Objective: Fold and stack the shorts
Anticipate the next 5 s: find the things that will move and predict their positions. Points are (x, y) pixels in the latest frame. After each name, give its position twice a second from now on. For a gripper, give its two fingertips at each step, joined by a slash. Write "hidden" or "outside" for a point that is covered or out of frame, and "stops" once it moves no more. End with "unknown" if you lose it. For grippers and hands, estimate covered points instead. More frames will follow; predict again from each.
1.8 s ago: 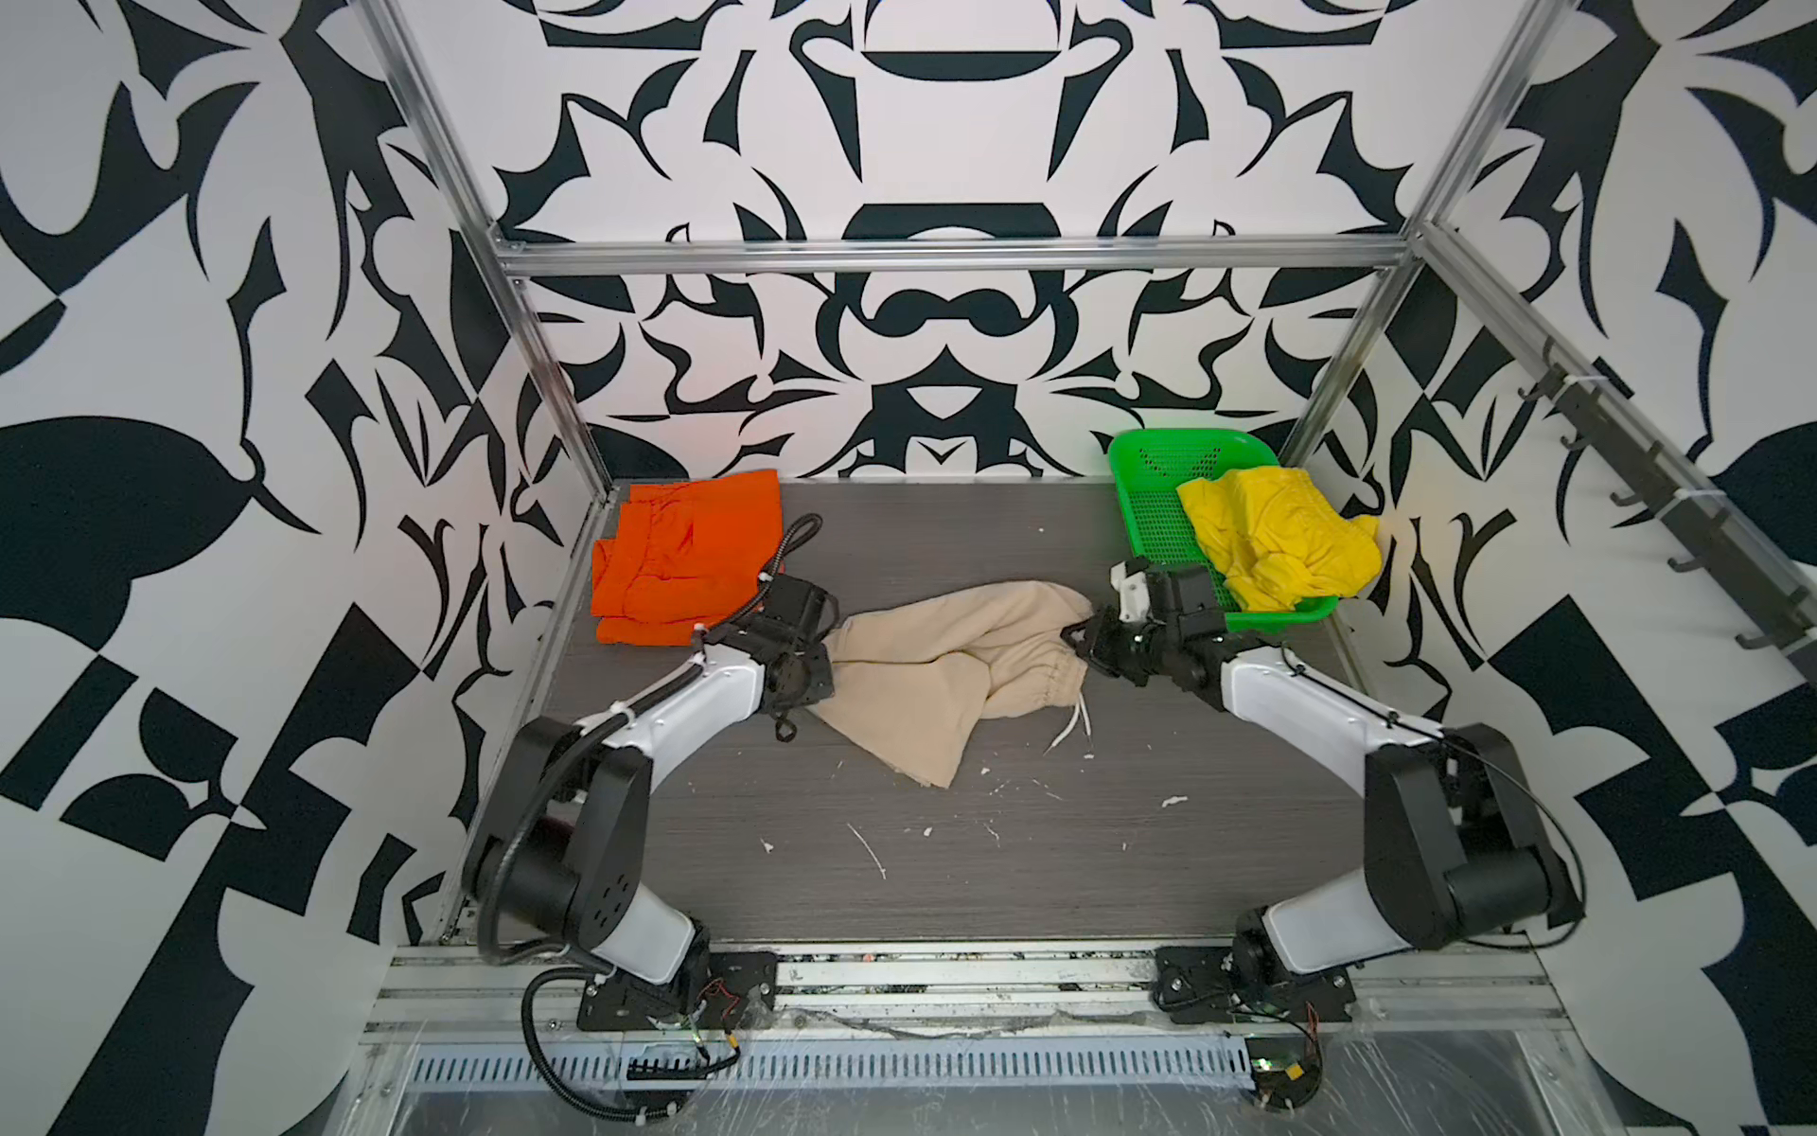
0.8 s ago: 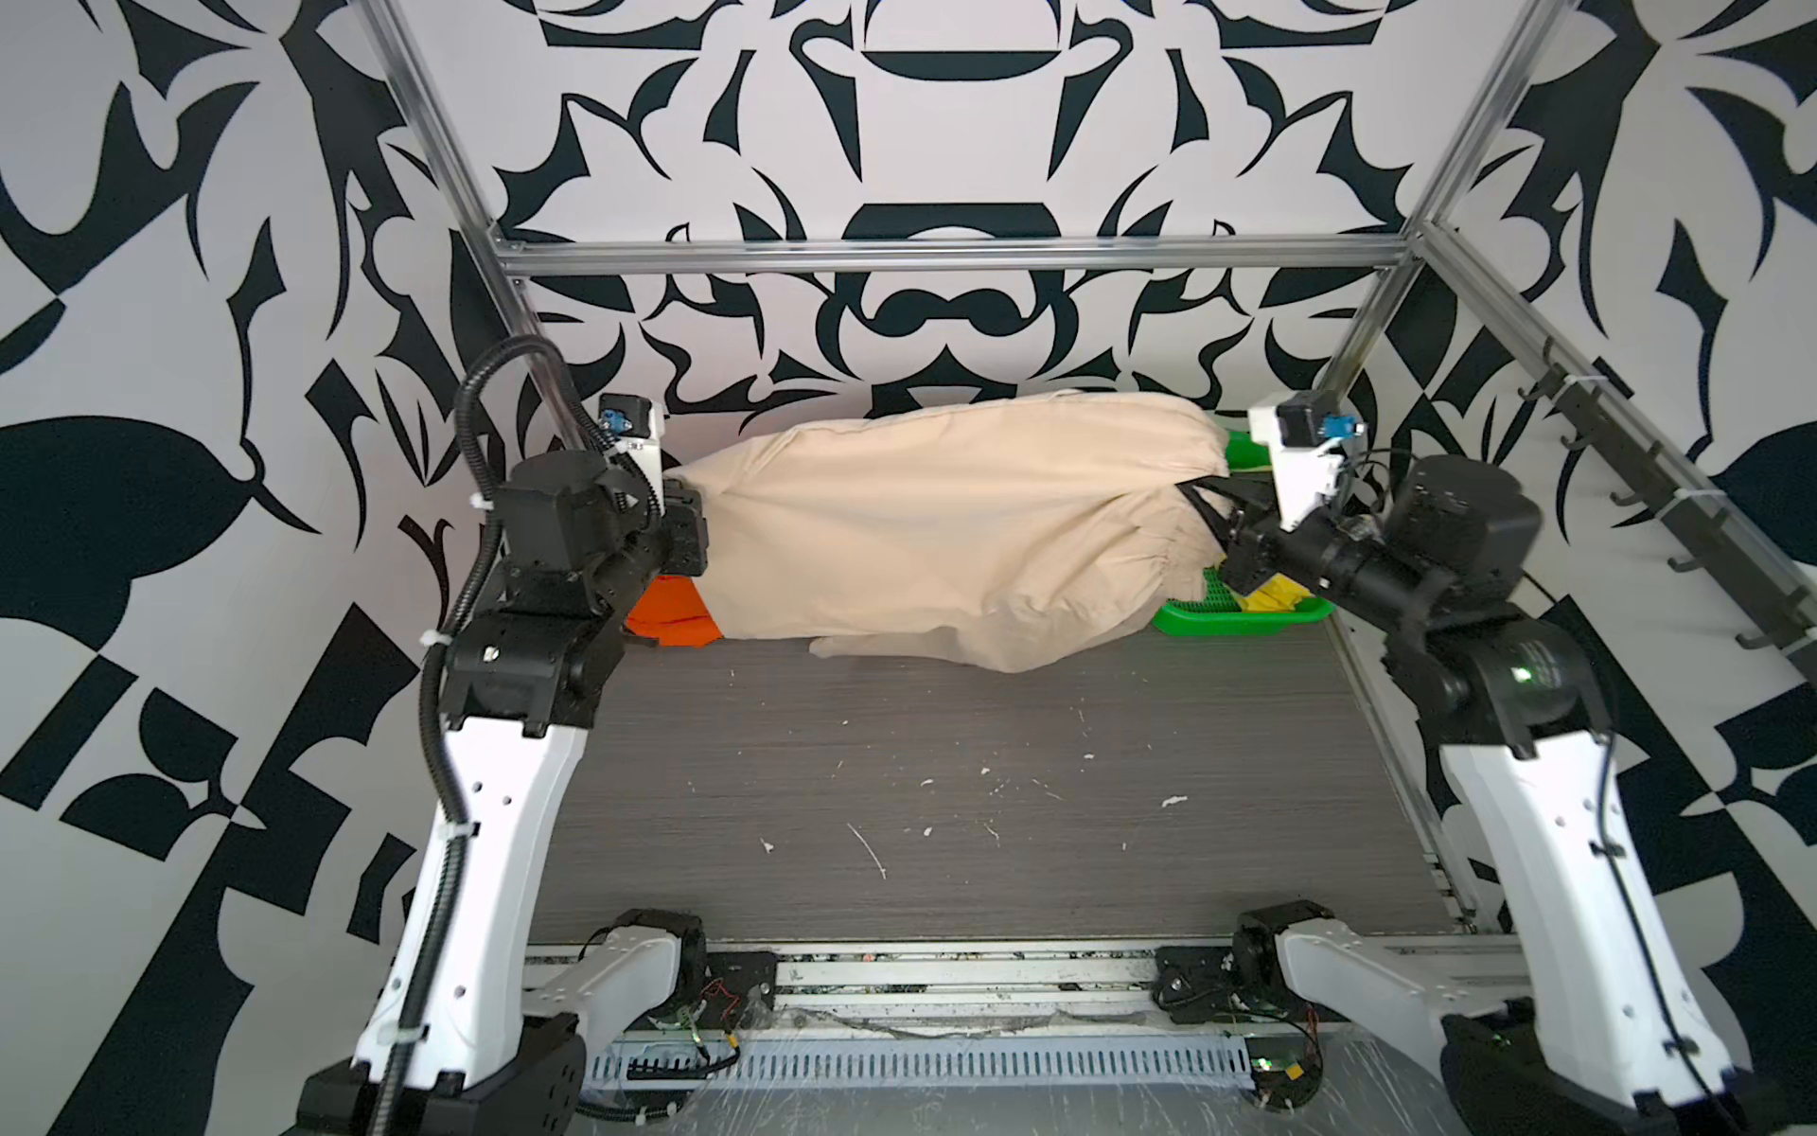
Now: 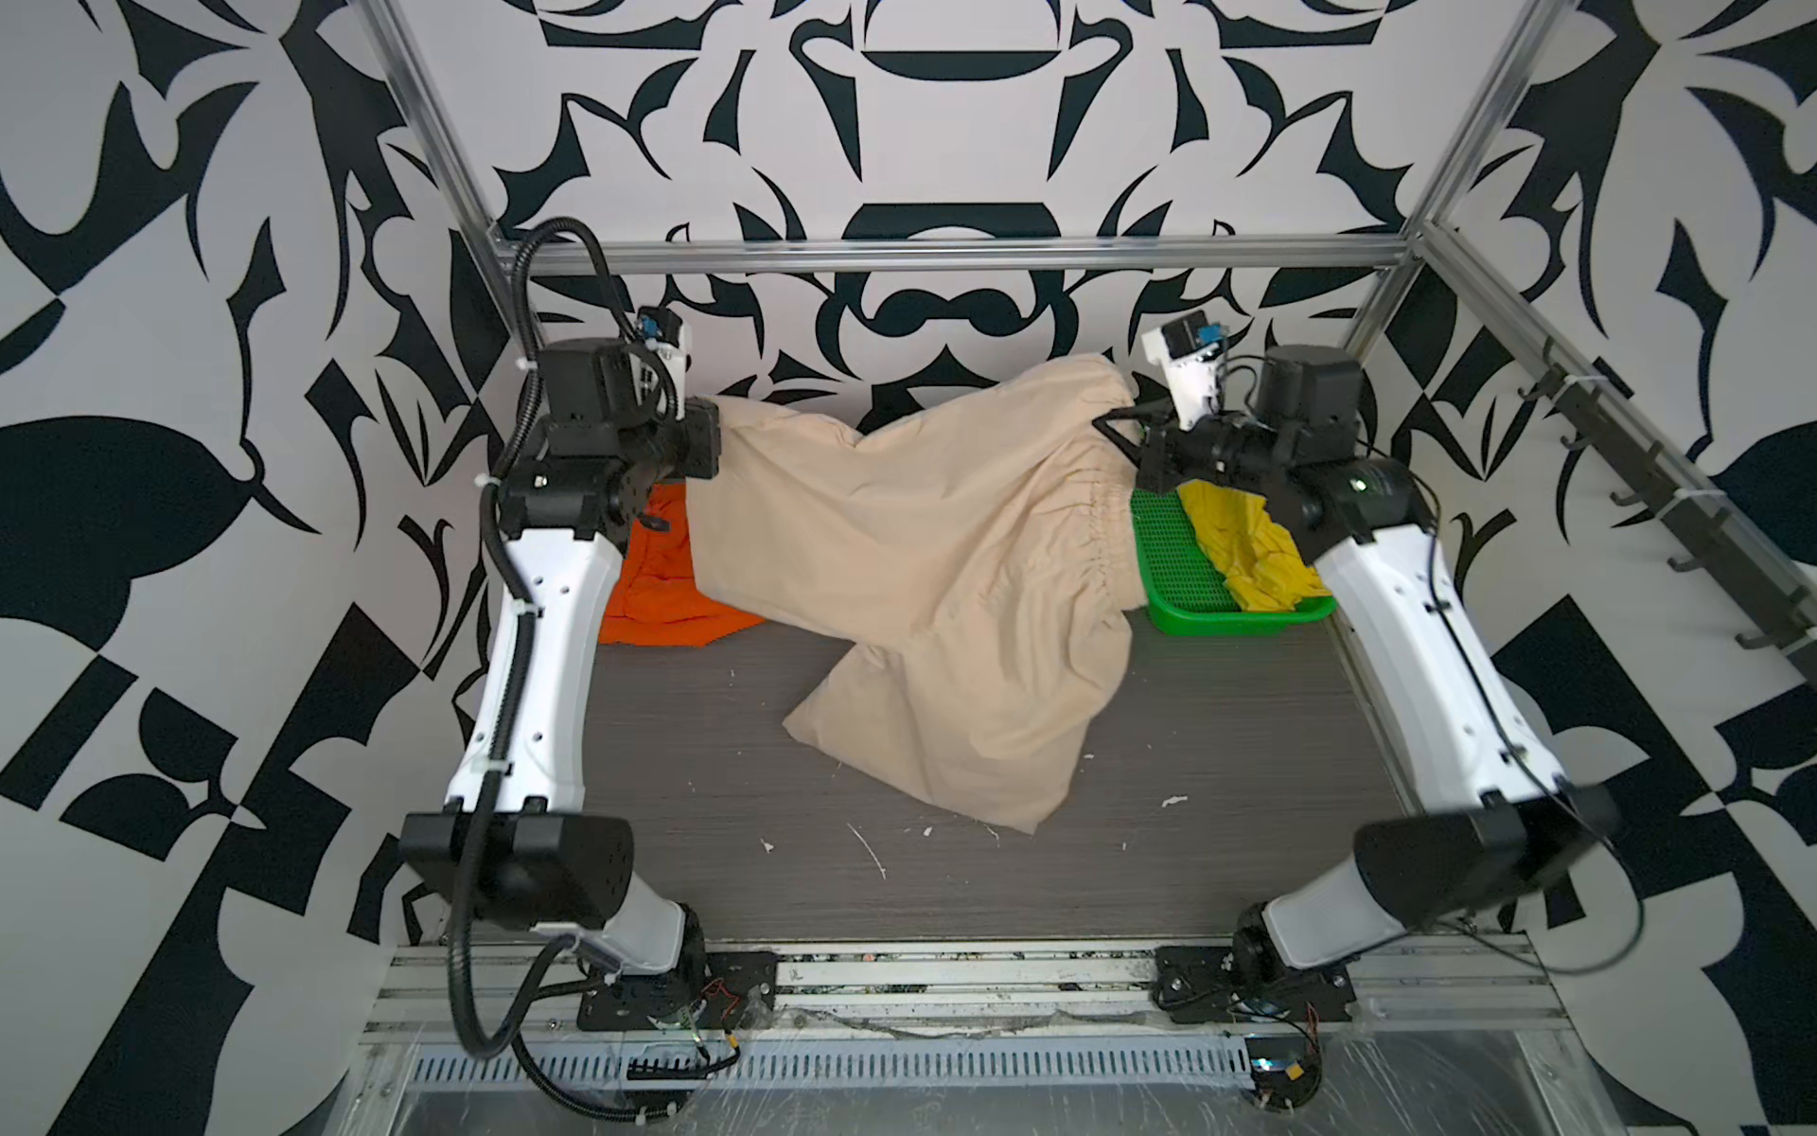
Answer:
beige shorts: (951, 582) (908, 432) (945, 630) (945, 655) (944, 673) (942, 680) (940, 687) (939, 679) stops
robot's left gripper: (705, 413)/(707, 413) (680, 393)/(684, 395) (728, 642)/(737, 648) (696, 658)/(739, 696) (731, 652)/(781, 662) (768, 678)/(809, 664) (796, 685)/(834, 666) (792, 722)/(832, 694) (789, 686)/(827, 656) (767, 693)/(804, 666) (748, 697)/(777, 677)
robot's right gripper: (1101, 420)/(1102, 420) (1100, 402)/(1101, 402) (1051, 674)/(1051, 673) (1063, 770)/(1070, 720) (1030, 724)/(1062, 705) (985, 805)/(1009, 795) (1001, 804)/(1035, 799) (1036, 779)/(1079, 788) (1024, 684)/(1065, 684) (1042, 793)/(1083, 796) (1042, 791)/(1084, 794)

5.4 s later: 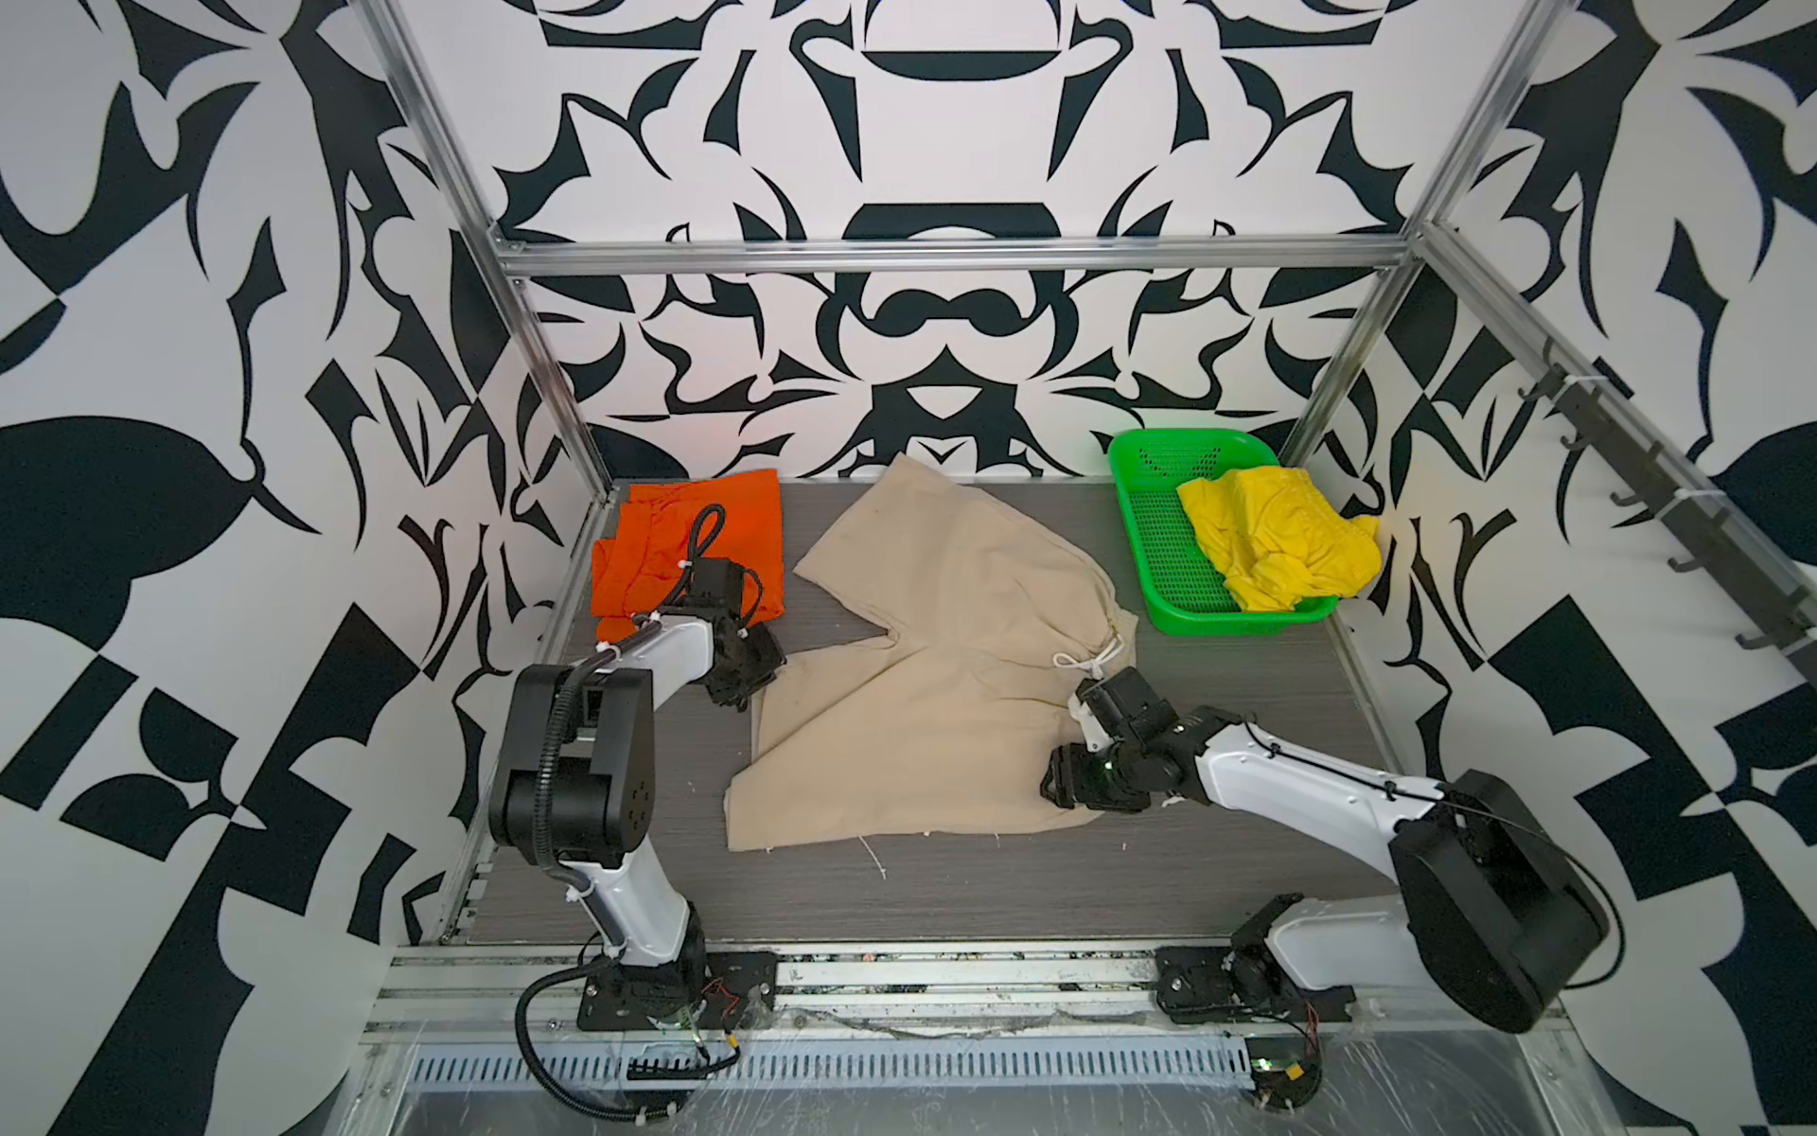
beige shorts: (937, 670) (928, 683) (929, 690) (931, 689) (931, 684) (957, 670) (957, 670) (957, 670) (959, 682) (962, 699) (972, 675)
robot's left gripper: (767, 676)/(770, 675) (730, 636)/(732, 635) (717, 648)/(751, 627) (778, 754)/(810, 732) (778, 746)/(810, 725) (790, 696)/(823, 675) (740, 771)/(771, 737) (737, 807)/(759, 773) (749, 784)/(750, 783) (713, 814)/(714, 813) (678, 705)/(678, 704)
robot's right gripper: (1043, 791)/(1083, 795) (1057, 805)/(1097, 811) (1092, 739)/(1134, 759) (1116, 788)/(1154, 824) (1121, 786)/(1132, 796) (1134, 803)/(1135, 803) (1127, 800)/(1128, 800) (1124, 797)/(1124, 797) (1125, 798)/(1125, 798) (1139, 854)/(1140, 854) (1146, 808)/(1147, 809)

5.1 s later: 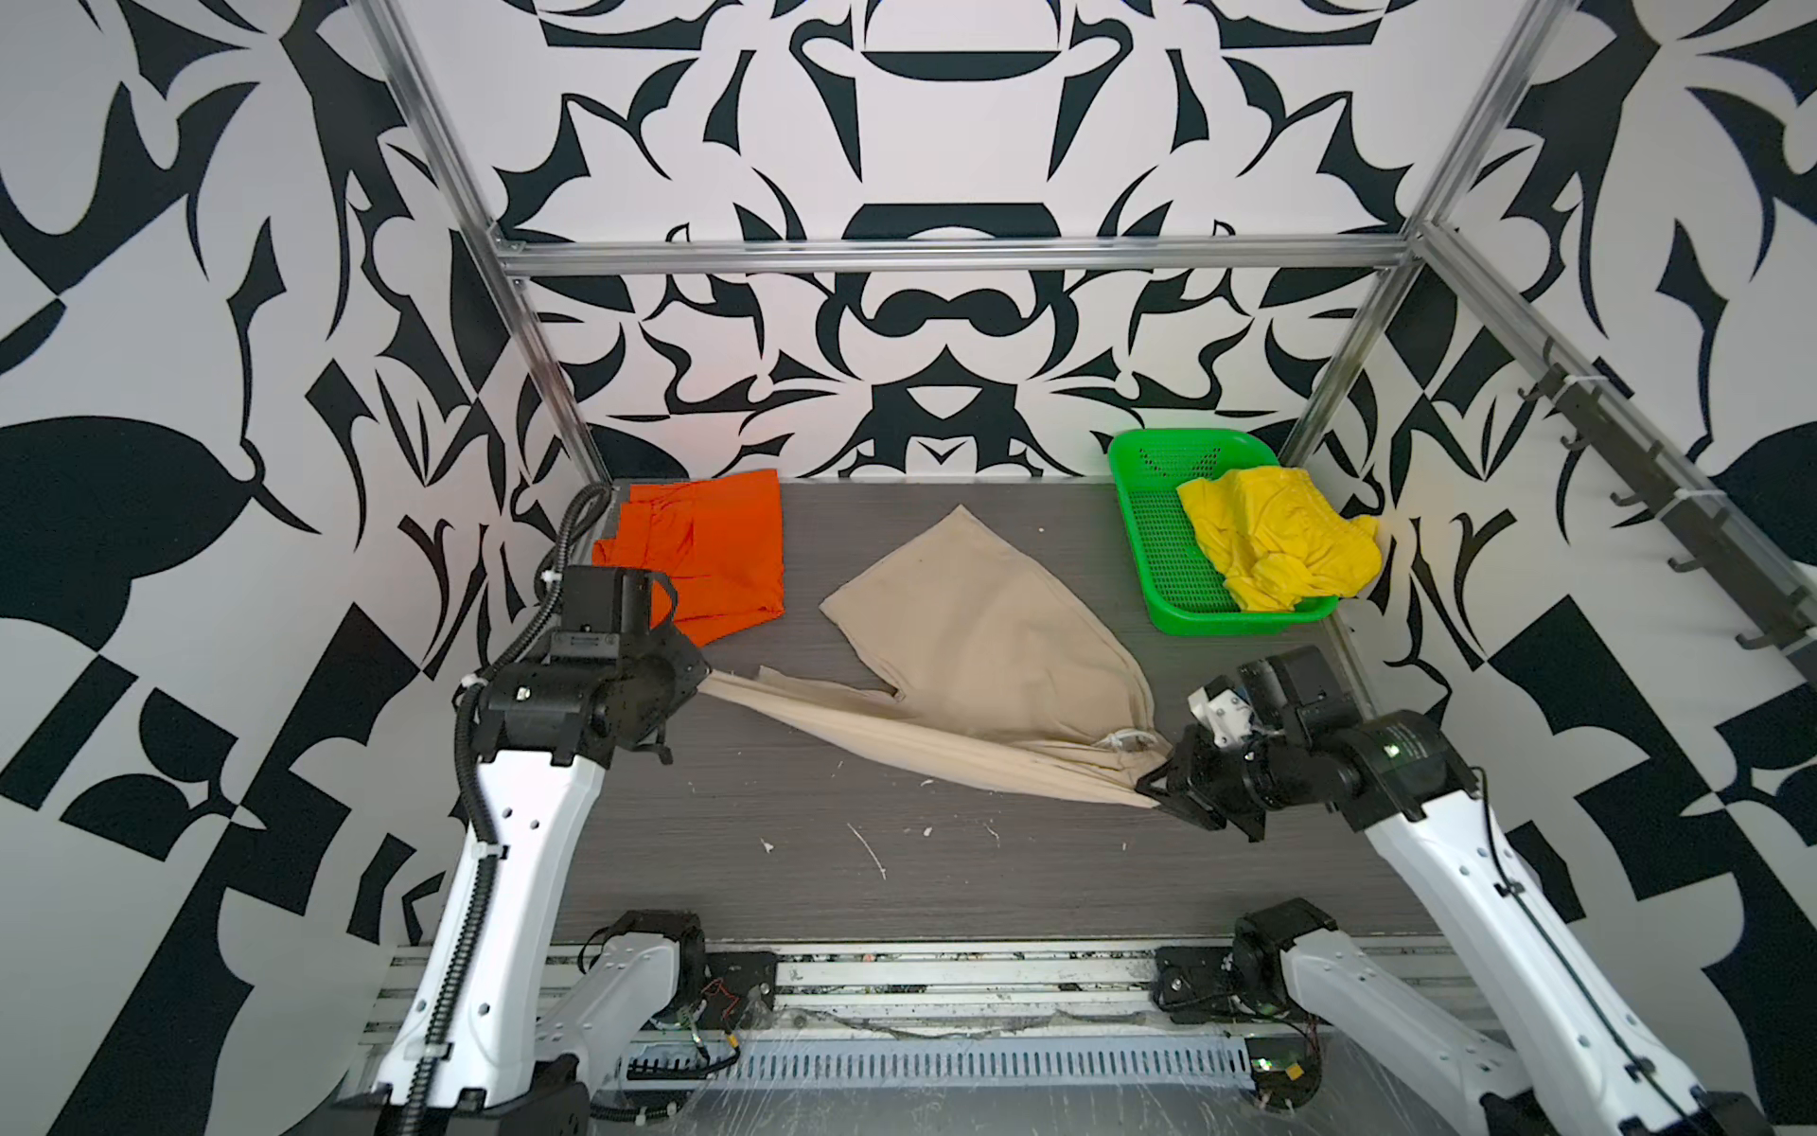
beige shorts: (974, 670) (968, 656) (956, 648) (956, 643) (962, 638) (969, 632) (974, 630) (979, 630) (995, 644) (999, 650) (987, 667)
robot's left gripper: (676, 674)/(677, 673) (711, 565)/(712, 564) (742, 508)/(742, 507) (772, 475)/(773, 474) (807, 451)/(808, 450) (819, 443)/(819, 442) (844, 438)/(845, 438) (868, 437)/(868, 436) (901, 458)/(908, 457) (856, 482)/(886, 476) (871, 596)/(897, 586)
robot's right gripper: (1143, 795)/(1144, 796) (1130, 782)/(1131, 782) (1137, 768)/(1137, 769) (1133, 764)/(1133, 764) (1134, 757)/(1135, 757) (1130, 754)/(1131, 755) (1130, 750)/(1130, 751) (1134, 746)/(1134, 747) (1137, 755)/(1146, 769) (1185, 692)/(1220, 725) (1072, 720)/(1110, 738)

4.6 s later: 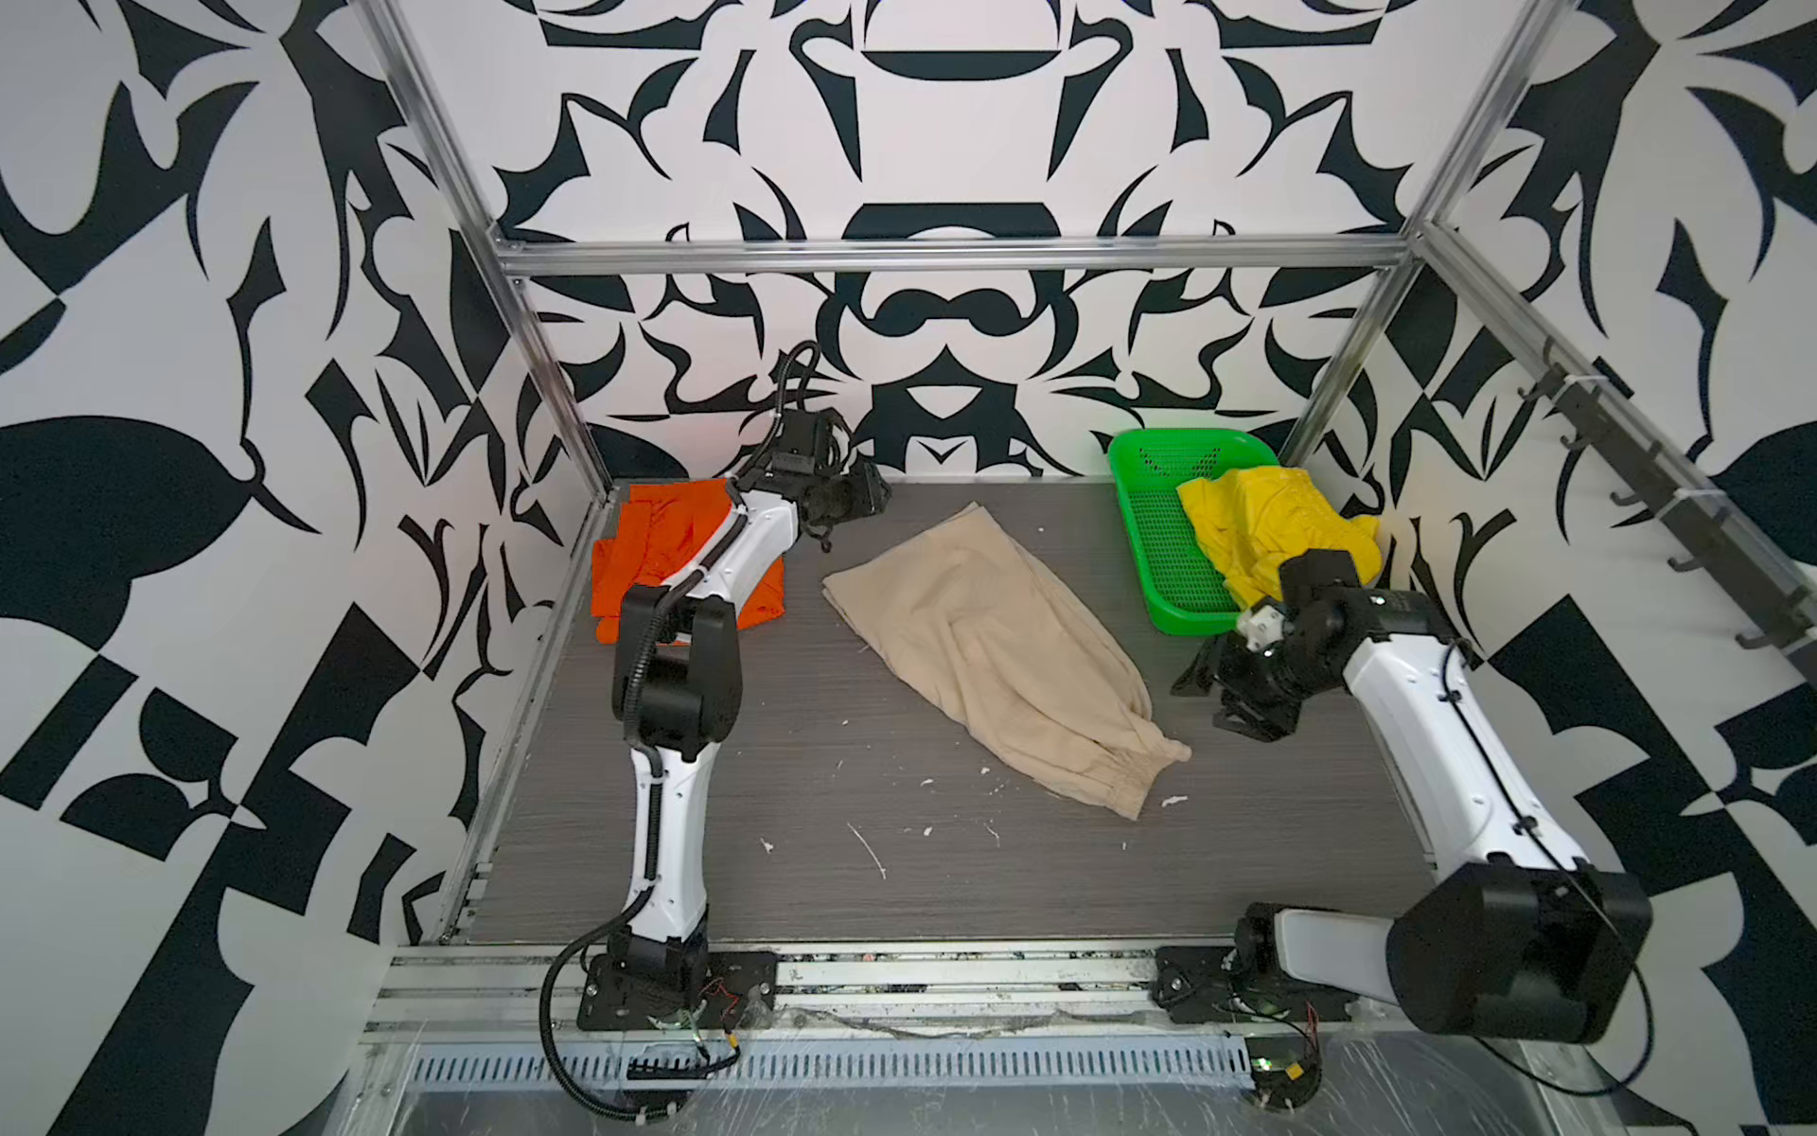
beige shorts: (999, 650) (984, 672) (968, 693) (958, 704) stops
robot's left gripper: (864, 500)/(892, 493) (865, 613)/(890, 602) (799, 726)/(830, 708) (807, 698)/(839, 682) (916, 623)/(948, 629) (1001, 613)/(1015, 642) (1048, 648)/(1048, 685) (1063, 680)/(1060, 718) (1074, 661)/(1071, 704) (1062, 687)/(1061, 697) (1055, 657)/(1055, 658)
robot's right gripper: (1171, 691)/(1209, 720) (1071, 735)/(1108, 754) (1098, 702)/(1137, 724) (1130, 701)/(1178, 718) (1154, 694)/(1161, 698) (1151, 681)/(1154, 683) (1144, 675)/(1145, 675) (1140, 698)/(1140, 698) stops

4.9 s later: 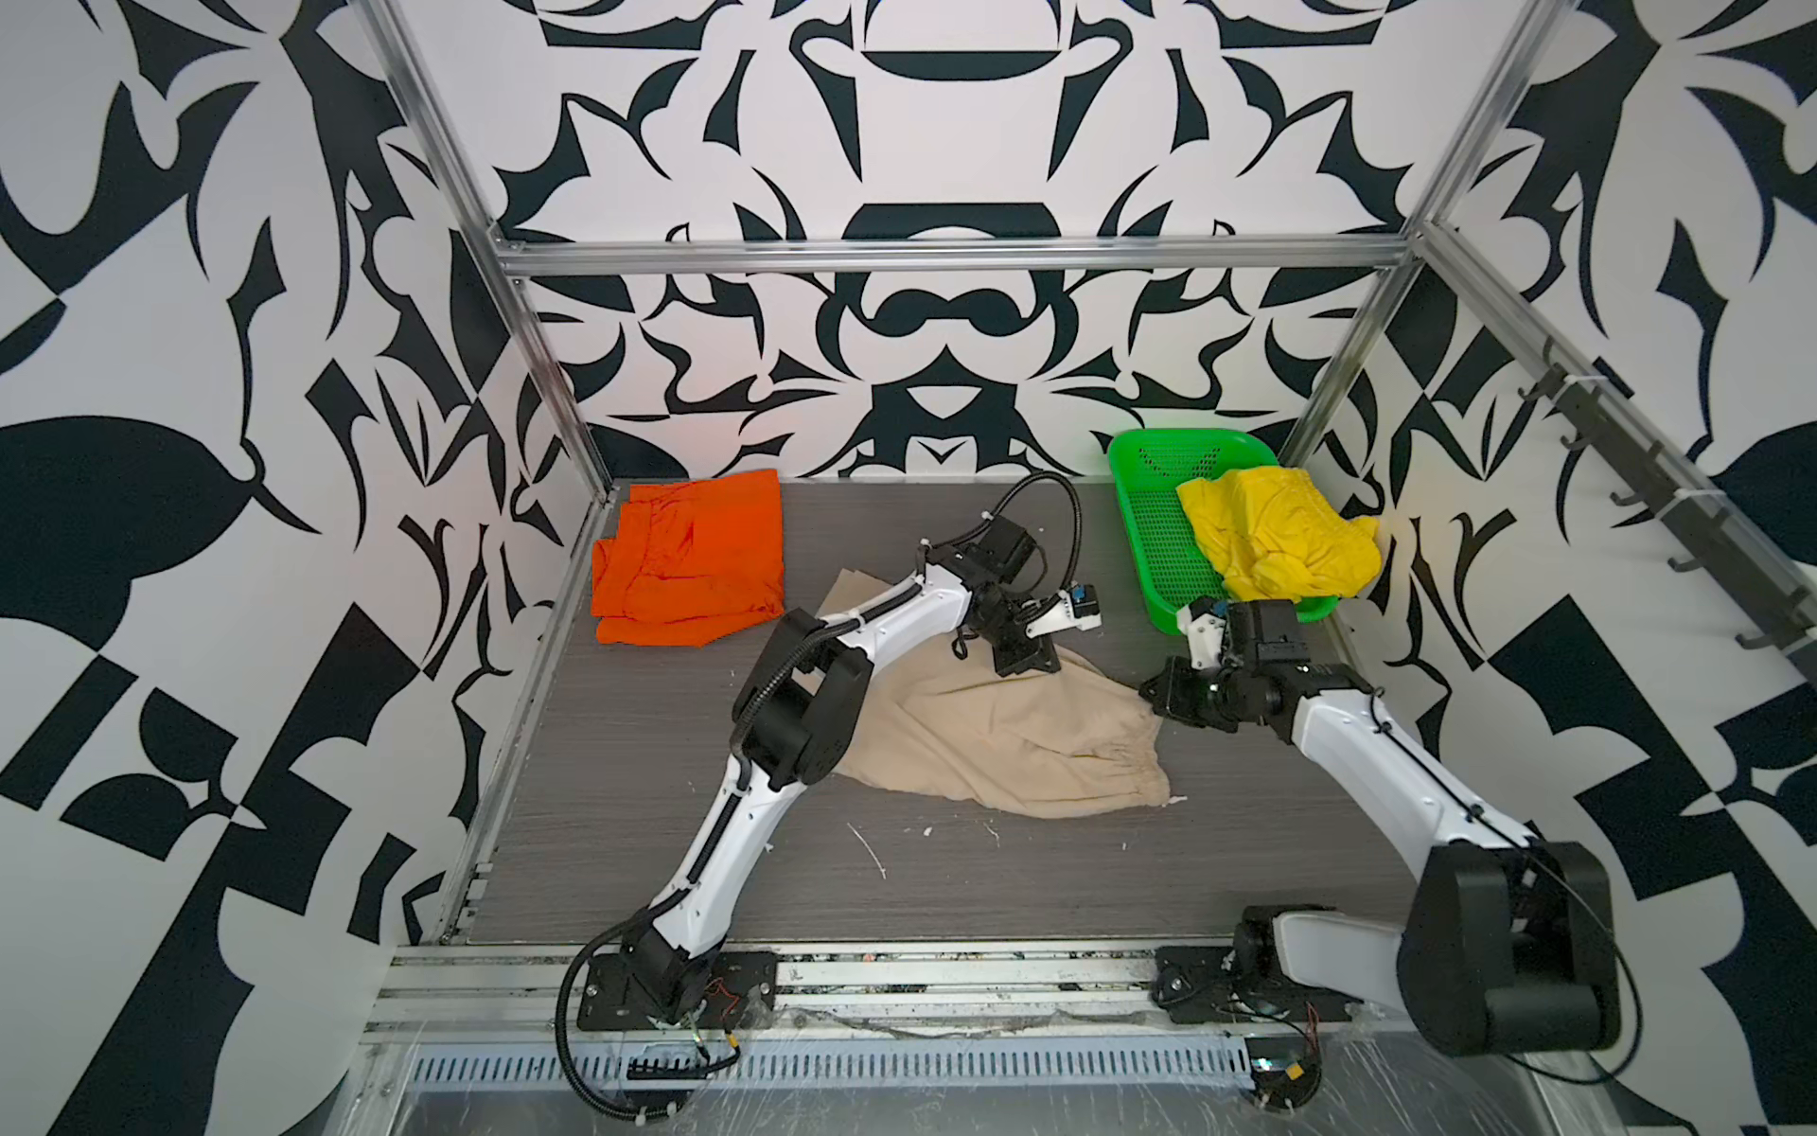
robot's left gripper: (1055, 666)/(1055, 666) (1040, 637)/(1041, 637) (1035, 630)/(1040, 638) (960, 575)/(1001, 596) (841, 700)/(888, 693) (785, 746)/(832, 725) (800, 639)/(844, 626) (803, 627)/(834, 626) (805, 633)/(819, 633) (780, 637)/(781, 637) (762, 630)/(787, 625)
robot's right gripper: (1145, 695)/(1146, 695) (1155, 664)/(1190, 678) (1085, 734)/(1116, 747) (1081, 677)/(1113, 689) (982, 680)/(1012, 686) (1017, 666)/(1047, 677) (987, 635)/(1020, 640) (988, 678)/(1021, 681) (990, 679)/(1023, 682) (1017, 686)/(1050, 692) (1023, 674)/(1057, 681)

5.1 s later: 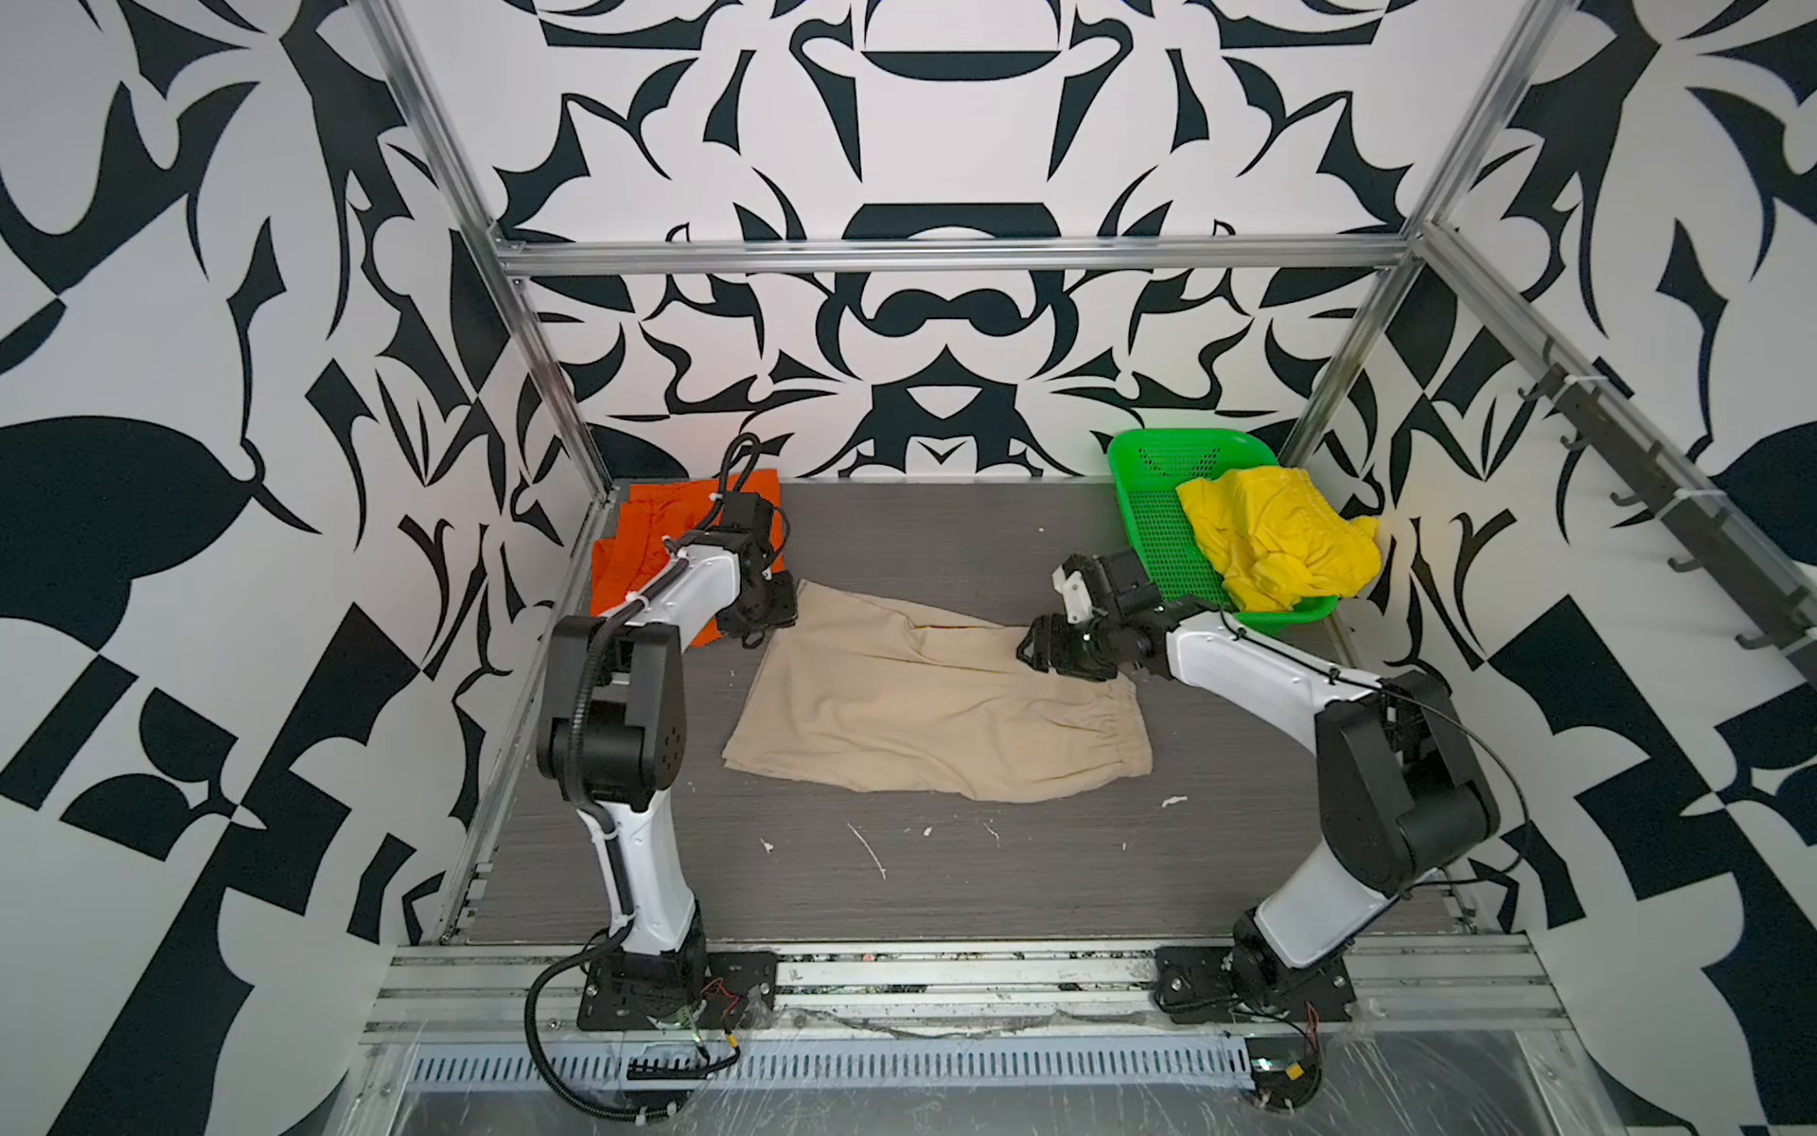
beige shorts: (931, 701) (931, 701) (933, 701) (937, 701) (937, 701) (937, 701) (942, 700) (955, 698) (974, 693) (993, 688) (975, 691)
robot's left gripper: (758, 623)/(786, 618) (762, 642)/(788, 637) (751, 658)/(780, 653) (849, 595)/(899, 602) (1089, 721)/(1117, 772) (1101, 745)/(1113, 774) (1101, 755)/(1103, 760) (1112, 744)/(1119, 755) (1008, 647)/(1042, 662) (822, 706)/(860, 692) (844, 731)/(865, 719)
robot's right gripper: (1016, 653)/(1050, 660) (987, 657)/(1020, 663) (1022, 648)/(1055, 658) (1108, 601)/(1139, 616) (1218, 675)/(1239, 708) (1203, 692)/(1220, 727) (1138, 705)/(1153, 750) (1105, 708)/(1115, 736) (1137, 675)/(1140, 678) (1130, 629)/(1135, 630) (1077, 612)/(1082, 612)

